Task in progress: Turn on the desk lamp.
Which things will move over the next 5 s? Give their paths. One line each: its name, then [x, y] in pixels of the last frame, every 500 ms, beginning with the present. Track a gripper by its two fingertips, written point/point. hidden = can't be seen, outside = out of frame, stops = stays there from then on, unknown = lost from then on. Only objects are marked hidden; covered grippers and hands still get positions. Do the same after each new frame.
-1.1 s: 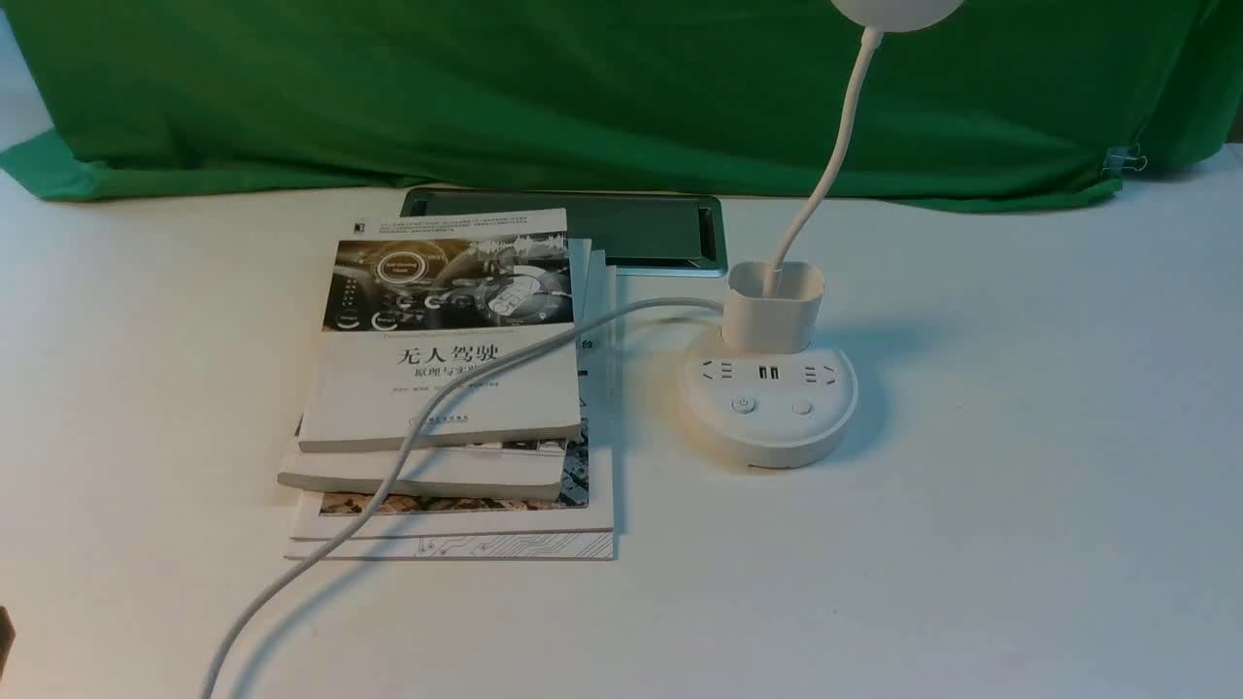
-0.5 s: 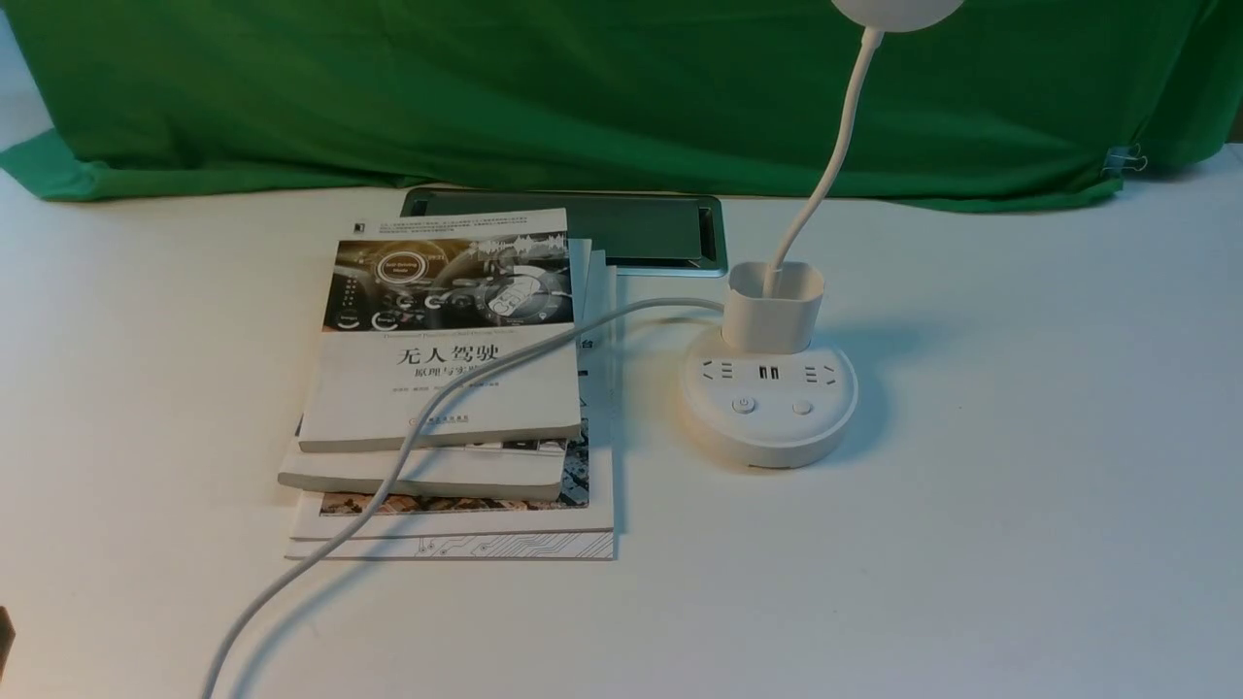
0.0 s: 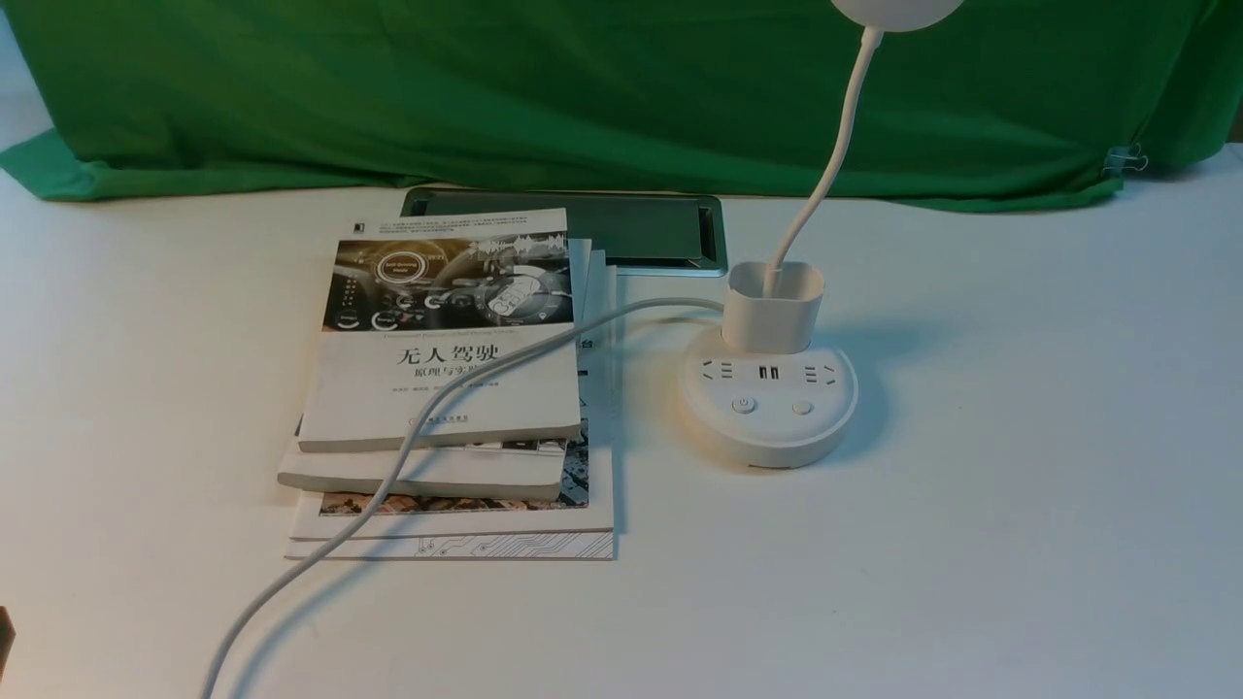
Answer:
robot's right gripper: outside outside outside outside outside [967, 306]/[970, 304] [856, 359]/[860, 357] [824, 375]/[827, 373] [804, 394]/[807, 392] [801, 405]/[805, 402] [836, 312]/[841, 309]

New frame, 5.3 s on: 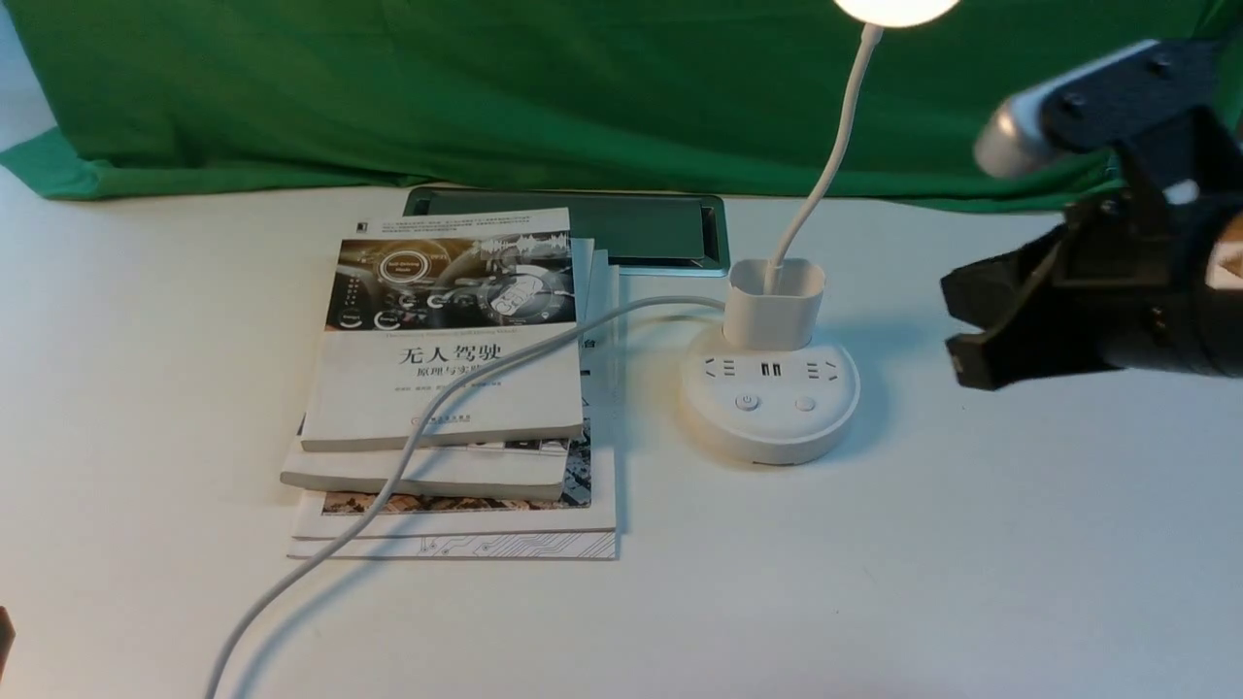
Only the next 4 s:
robot's right gripper: [955, 287]/[963, 283] [1229, 344]/outside outside outside outside stops

